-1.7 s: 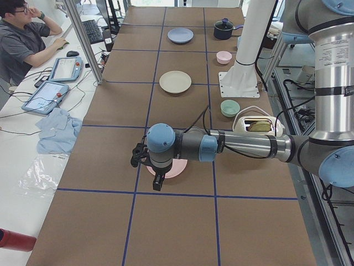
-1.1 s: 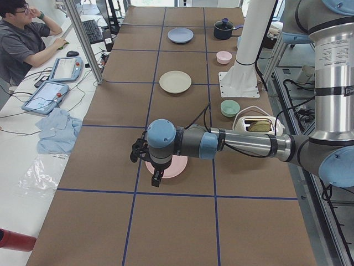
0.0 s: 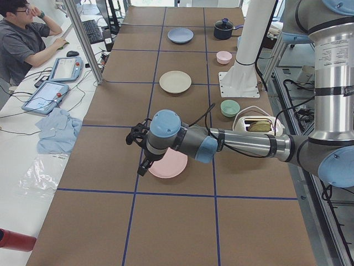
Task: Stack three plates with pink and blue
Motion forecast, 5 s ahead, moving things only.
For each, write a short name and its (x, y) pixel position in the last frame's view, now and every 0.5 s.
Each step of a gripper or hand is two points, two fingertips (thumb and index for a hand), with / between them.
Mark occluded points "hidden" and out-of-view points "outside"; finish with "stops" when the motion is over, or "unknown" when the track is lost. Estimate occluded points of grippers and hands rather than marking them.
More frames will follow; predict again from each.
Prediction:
pink plate: (166, 159) (166, 159) (166, 159) (166, 159) (166, 159) (166, 159) (166, 159) (166, 146) (165, 130) (165, 114) (168, 91)
robot's left gripper: (138, 167)/(152, 151) (119, 151)/(136, 138) (132, 163)/(146, 149) (146, 178)/(156, 162) (154, 180)/(160, 167) (160, 182)/(165, 172) (163, 180)/(167, 172) (165, 174)/(166, 172) (163, 159)/(164, 159) (156, 130)/(157, 129) (161, 100)/(161, 99)

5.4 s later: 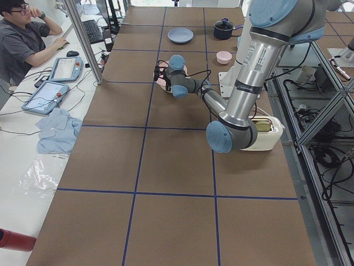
pink plate: (171, 74) (172, 76) (172, 77) (173, 79) (174, 80) stops
hand on the left: (30, 13)/(27, 9) (30, 13)/(26, 9) (30, 13)/(26, 9) (29, 13)/(26, 9) (28, 12)/(25, 8) (26, 11)/(23, 7) (26, 10)/(23, 5) (28, 10)/(25, 5) (30, 9)/(27, 4) (35, 8)/(32, 3) (39, 6)/(38, 2)
robot's left gripper: (167, 88)/(167, 87) (171, 87)/(171, 87) (172, 88)/(172, 88) (171, 89)/(171, 89) (173, 90)/(173, 89) (172, 91)/(173, 88) (174, 92)/(176, 80) (170, 92)/(175, 82) (163, 97)/(171, 86) stops
robot's right gripper: (176, 6)/(173, 2) (176, 6)/(173, 2) (176, 6)/(173, 2) (176, 6)/(173, 2) (176, 6)/(173, 2) (176, 7)/(173, 2) (176, 8)/(174, 3) (179, 16)/(178, 12) (182, 23)/(182, 19) (183, 28)/(182, 24) (182, 31)/(181, 28)

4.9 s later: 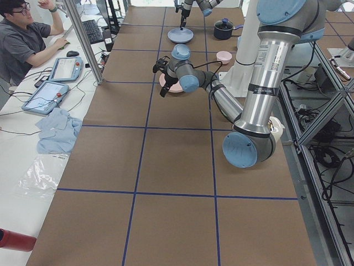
blue plate: (180, 35) (176, 37) (171, 38) (167, 39) (169, 52) (173, 67) (175, 77) stops
hand on the left: (40, 6)/(38, 2) (36, 8)/(34, 3) (33, 9)/(30, 5) (30, 11)/(26, 6) stops
robot's left gripper: (163, 96)/(170, 86) (163, 96)/(170, 86) (163, 96)/(170, 86) (163, 97)/(170, 86) (162, 97)/(170, 86) (162, 97)/(169, 86) (162, 97)/(169, 87) (162, 97)/(169, 87) (162, 98)/(169, 87) (162, 100)/(169, 90) (159, 103)/(166, 92)
robot's right gripper: (182, 30)/(181, 28) (182, 31)/(182, 30) (179, 30)/(179, 30) (169, 33)/(169, 33) (167, 47)/(167, 47) (177, 63)/(177, 62) (180, 66)/(181, 66) (179, 69)/(180, 67) (173, 63)/(176, 58) (164, 41)/(165, 34) (167, 17)/(164, 11)

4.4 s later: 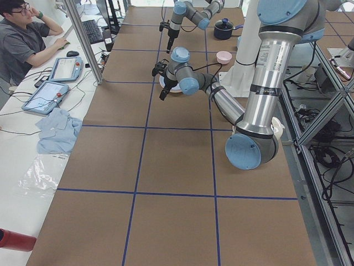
robot's left gripper: (162, 100)/(169, 89) (160, 102)/(167, 91) (158, 108)/(164, 97) (148, 132)/(155, 119) (140, 187)/(148, 169) (147, 198)/(152, 178) stops
robot's right gripper: (166, 48)/(167, 41) (165, 22)/(163, 16) (176, 8)/(174, 3) (182, 7)/(181, 2) stops

